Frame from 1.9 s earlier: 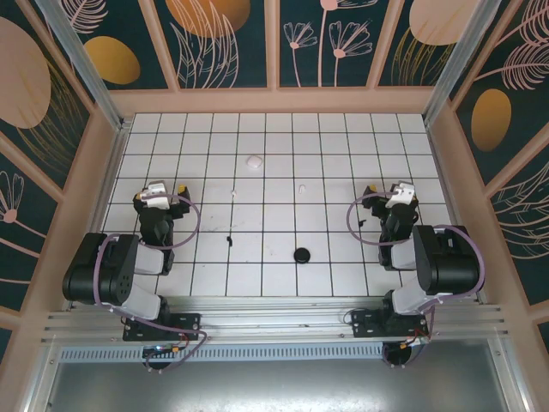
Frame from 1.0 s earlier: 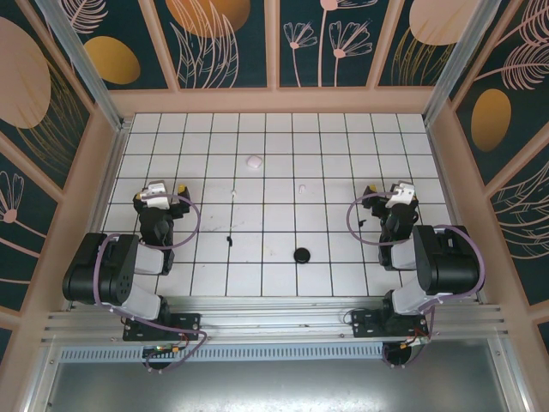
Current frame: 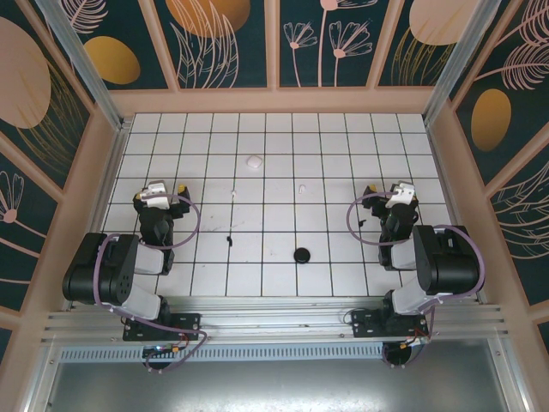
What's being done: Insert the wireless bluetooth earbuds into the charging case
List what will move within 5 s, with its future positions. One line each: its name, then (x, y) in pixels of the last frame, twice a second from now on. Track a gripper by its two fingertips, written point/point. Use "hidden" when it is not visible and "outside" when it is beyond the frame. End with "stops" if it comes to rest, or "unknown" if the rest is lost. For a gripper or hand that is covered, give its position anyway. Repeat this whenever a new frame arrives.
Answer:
black round charging case: (302, 256) (302, 256) (302, 256) (302, 256) (302, 256) (302, 256) hidden hidden hidden hidden (293, 165)
robot's left gripper: (148, 190)/(178, 186) (139, 174)/(170, 166) (202, 191)/(224, 190) (223, 218)/(246, 220) (224, 220)/(246, 221) (224, 214)/(246, 216) (233, 187)/(252, 196) (288, 188)/(301, 203) (302, 181)/(311, 189) (303, 181)/(305, 183) (293, 168)/(294, 170)
robot's right gripper: (375, 186)/(403, 192) (375, 159)/(401, 166) (295, 221)/(321, 218) (292, 260)/(315, 253) (292, 261)/(314, 254) (297, 256)/(311, 252) (303, 210)/(317, 212) (302, 181)/(314, 186) (299, 180)/(310, 185) (299, 174)/(318, 182) (305, 160)/(313, 160)

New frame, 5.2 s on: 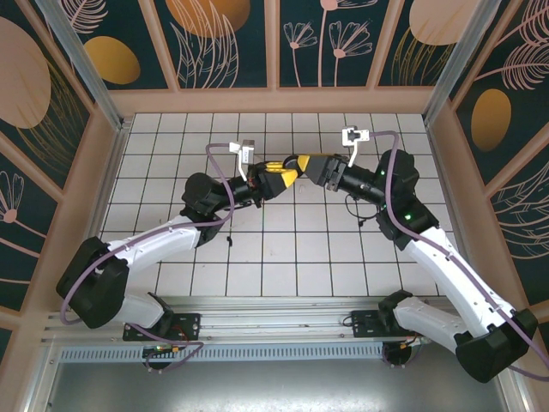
black round charging case: (293, 165) (293, 165) (295, 168) (290, 171) (284, 173) (281, 175) (278, 176) (276, 178) (274, 178) (270, 180) (267, 184)
robot's left gripper: (295, 169)/(296, 171) (296, 169)/(296, 172) (296, 170)/(296, 176) (281, 165)/(288, 179) (262, 175)/(275, 192) (266, 182)/(272, 193) (273, 178)/(276, 187) (275, 180)/(277, 186) (276, 182)/(276, 185) (270, 185)/(271, 189) (265, 190)/(266, 194)
robot's right gripper: (300, 158)/(306, 157) (297, 165)/(301, 162) (300, 168)/(302, 167) (294, 166)/(296, 163) (286, 171)/(288, 168) (283, 175)/(285, 171) (281, 174)/(283, 171) (279, 176)/(280, 173) (278, 177)/(279, 173) (273, 171)/(280, 162) (276, 167)/(287, 161)

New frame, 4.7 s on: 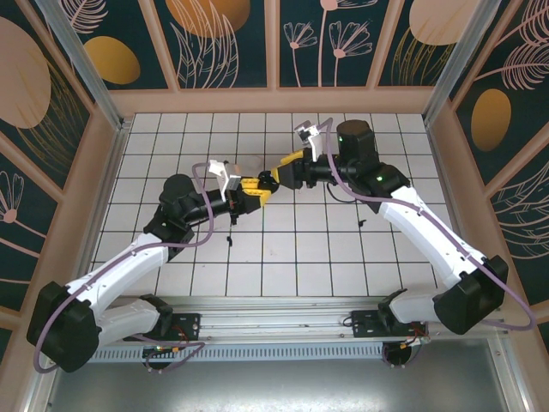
black round charging case: (268, 182) (266, 185) (265, 189) (265, 191) (265, 193) stops
black earbud: (362, 223) (362, 223) (362, 223) hidden hidden hidden (349, 215) (349, 215) (347, 218) stops
robot's left gripper: (267, 187)/(269, 191) (264, 192)/(266, 196) (263, 194)/(265, 198) (264, 196)/(266, 199) (264, 199)/(265, 203) (263, 199)/(265, 203) stops
robot's right gripper: (273, 171)/(282, 163) (284, 160)/(296, 155) (355, 187)/(371, 193) (371, 211)/(375, 213) (370, 221)/(370, 221) (356, 224)/(356, 224) (349, 198)/(349, 198) (349, 203)/(349, 203) (351, 215)/(351, 215) (352, 221)/(352, 221) (345, 209)/(358, 214)

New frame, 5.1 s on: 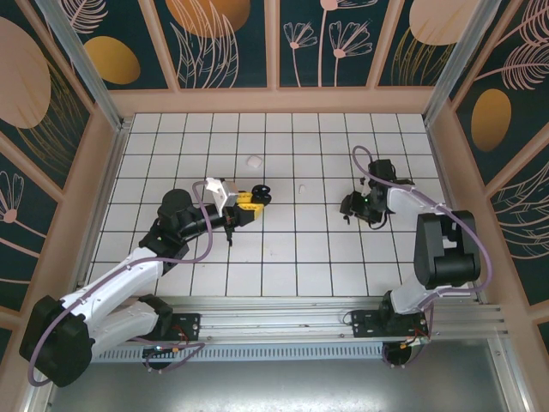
black round charging case: (262, 195) (262, 196) (263, 196) (263, 197) (263, 196) (263, 195) (263, 194) (267, 190) (271, 185) stops
robot's left gripper: (259, 200)/(261, 204) (261, 201)/(262, 204) (261, 201)/(263, 205) (261, 202)/(263, 205) (261, 202)/(263, 205) (261, 200)/(262, 203) (260, 199)/(262, 203) (266, 195)/(268, 198) (270, 190)/(272, 193) stops
robot's right gripper: (344, 211)/(357, 216) (343, 214)/(351, 216) (344, 216)/(350, 217) (342, 216)/(350, 217) (344, 216)/(350, 217) (346, 217)/(349, 217) (339, 199)/(342, 199) (313, 170)/(316, 169) (284, 161)/(287, 160) (276, 170)/(279, 169) (275, 175)/(277, 173)

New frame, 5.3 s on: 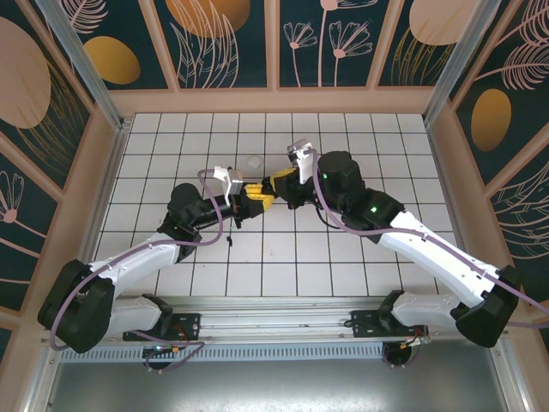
black round charging case: (270, 187) (269, 187) (268, 190) (265, 191) (262, 190) (262, 190) (262, 190) (261, 188) (259, 185) (254, 183) (245, 184)
robot's left gripper: (271, 192)/(272, 196) (270, 193)/(271, 196) (270, 194)/(271, 198) (265, 197)/(267, 201) (262, 194)/(264, 199) (262, 195)/(264, 199) (263, 196)/(264, 200) (261, 194)/(263, 198) (259, 189)/(261, 193) (258, 187)/(260, 191) (244, 189)/(247, 192)
robot's right gripper: (274, 178)/(276, 177) (275, 179)/(277, 178) (277, 181)/(279, 179) (274, 184)/(276, 182) (272, 183)/(273, 181) (267, 184)/(269, 183) (266, 185)/(267, 184) (268, 184)/(269, 183) (270, 180)/(271, 179) (270, 172)/(271, 171) (299, 176)/(300, 177)

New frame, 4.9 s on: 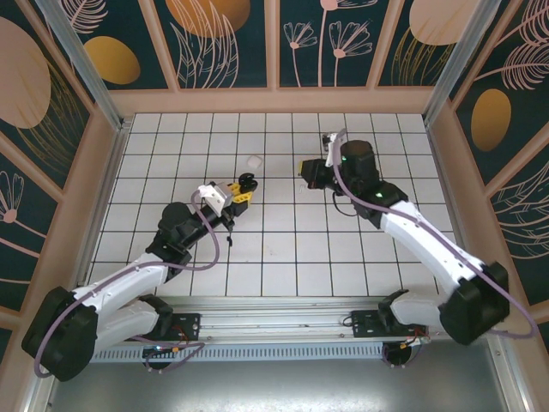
black round charging case: (248, 183) (239, 190) (236, 194) (234, 197) (232, 198) (233, 199) (234, 199) (237, 199) (239, 198) (230, 194) (205, 192)
black earbud: hidden (295, 218) (292, 224) (292, 224) (292, 224) (290, 224) (287, 225) (282, 229) (278, 233) hidden hidden
robot's left gripper: (246, 188)/(249, 191) (237, 196)/(240, 199) (236, 199)/(239, 202) (232, 202)/(236, 205) (231, 203)/(234, 206) (231, 204)/(234, 207) (234, 202)/(238, 205) (238, 202)/(242, 205) (239, 203)/(242, 205) (229, 199)/(232, 201) (205, 198)/(209, 199)
robot's right gripper: (302, 165)/(303, 165) (295, 219)/(296, 219) (290, 218)/(302, 219) (281, 219)/(291, 217) (287, 222)/(294, 220) (289, 222)/(292, 221) (280, 218)/(282, 218) (276, 228)/(278, 228) (278, 224)/(290, 225) (263, 219)/(270, 218) (270, 227)/(276, 225)

